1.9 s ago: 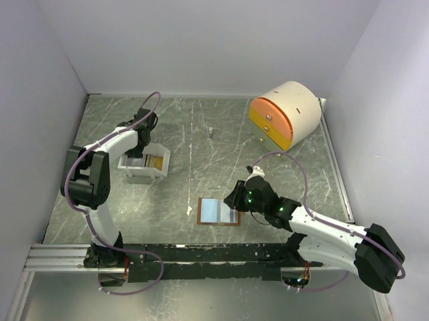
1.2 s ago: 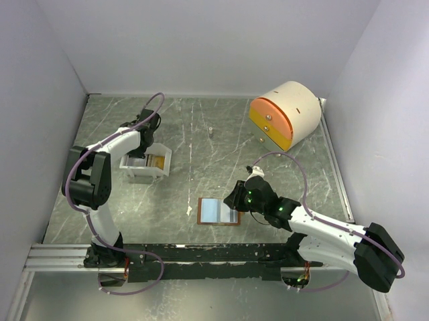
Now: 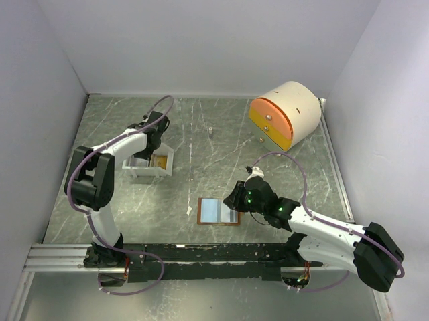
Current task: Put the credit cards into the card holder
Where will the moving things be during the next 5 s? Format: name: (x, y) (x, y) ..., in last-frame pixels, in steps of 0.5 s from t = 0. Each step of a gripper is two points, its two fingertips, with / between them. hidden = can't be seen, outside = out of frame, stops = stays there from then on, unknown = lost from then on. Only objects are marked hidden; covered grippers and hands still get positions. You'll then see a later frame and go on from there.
silver credit card: (144, 160) (144, 160) (144, 160) (145, 160) (145, 160) (145, 160) (145, 160) (144, 160) (143, 159) (144, 156) (159, 155)
robot's left gripper: (126, 153)/(136, 156) (128, 152)/(135, 155) (129, 152)/(135, 154) (132, 149)/(139, 151) (131, 151)/(137, 153) (132, 154)/(137, 155) (132, 154)/(133, 154) (133, 150)/(133, 150) (136, 151)/(136, 151) (143, 145)/(143, 145) (156, 144)/(156, 144)
robot's right gripper: (224, 201)/(228, 201) (224, 200)/(227, 201) (224, 200)/(227, 200) (224, 200)/(227, 200) (224, 200)/(227, 201) (224, 199)/(227, 200) (225, 199)/(229, 200) (226, 199)/(229, 200) (225, 200)/(229, 200) (223, 196)/(227, 196) (212, 187)/(216, 187)

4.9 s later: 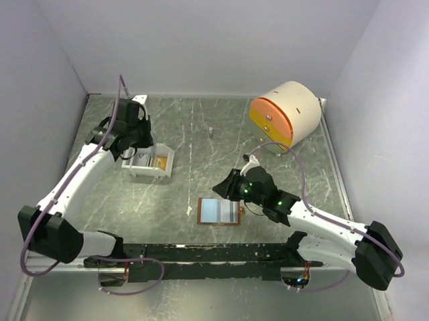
silver credit card: (153, 150) (191, 184) (211, 200) (216, 207) (217, 211) stops
robot's left gripper: (152, 141)/(152, 141) (188, 176)/(188, 176) (210, 193)/(210, 193) (212, 201)/(212, 201) (210, 205)/(210, 205) (209, 207)/(212, 206) (209, 208)/(215, 207) (208, 209)/(214, 208) (210, 210)/(215, 208) (214, 210)/(214, 210) (215, 209)/(215, 209)
robot's right gripper: (213, 188)/(217, 188) (212, 187)/(216, 188) (224, 198)/(228, 199) (230, 203)/(234, 204) (232, 207)/(236, 208) (232, 206)/(236, 207) (232, 207)/(235, 208) (224, 210)/(226, 211) (221, 212)/(223, 212) (223, 211)/(225, 212) (234, 207)/(236, 207)

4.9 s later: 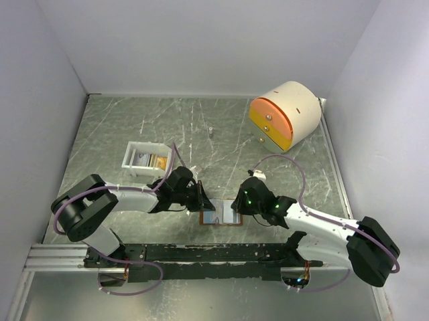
silver credit card: (217, 211) (218, 208) (220, 208) (220, 209) (222, 211) (223, 211) (226, 211) (225, 210) (227, 209) stops
robot's left gripper: (214, 209)/(214, 209) (215, 205)/(215, 205) (216, 207)/(216, 207) (217, 209)/(217, 209) (218, 209)/(218, 209) (220, 209)/(220, 209) (223, 209)/(224, 208) (214, 203)/(221, 202) (218, 205)/(218, 205) (222, 207)/(222, 207) (216, 191)/(223, 190)

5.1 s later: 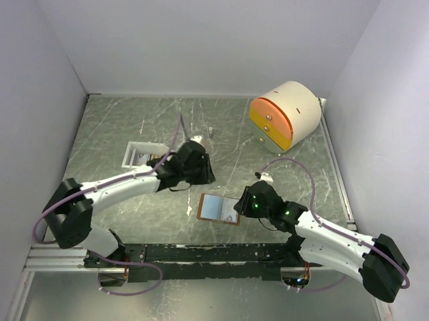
robot's left gripper: (206, 179)/(214, 178) (149, 148)/(159, 147) (135, 147)/(144, 148) (130, 152)/(138, 154) (131, 157)/(137, 158) (131, 155)/(134, 156) (129, 152)/(132, 153) stops
robot's right gripper: (235, 207)/(239, 207) (230, 196)/(235, 197) (230, 193)/(235, 194) stops

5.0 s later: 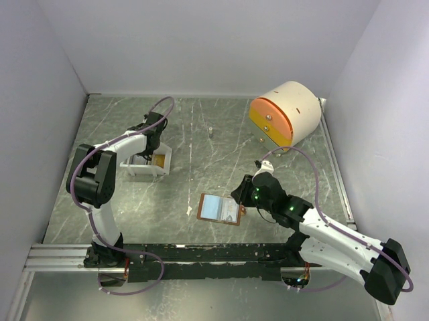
silver credit card: (145, 159) (145, 159) (145, 159) (145, 159) (145, 156) (146, 154) (151, 150) (176, 163) (202, 182) (220, 196) (223, 202)
robot's left gripper: (129, 151)/(132, 152) (129, 151)/(131, 152) (129, 150)/(132, 151) (131, 148)/(131, 148) (137, 146)/(137, 146) (142, 148)/(142, 148) (149, 140)/(149, 140) (171, 162)/(171, 162) (206, 182)/(206, 182) (216, 186)/(216, 186) (218, 194)/(218, 194)
robot's right gripper: (232, 193)/(237, 194) (232, 193)/(237, 194) (232, 193)/(237, 193) (232, 192)/(237, 193) (232, 194)/(237, 194) (232, 194)/(237, 194) (230, 190)/(235, 190) (226, 193)/(230, 194) (221, 196)/(226, 198) (223, 196)/(228, 200) (225, 202)/(227, 204)

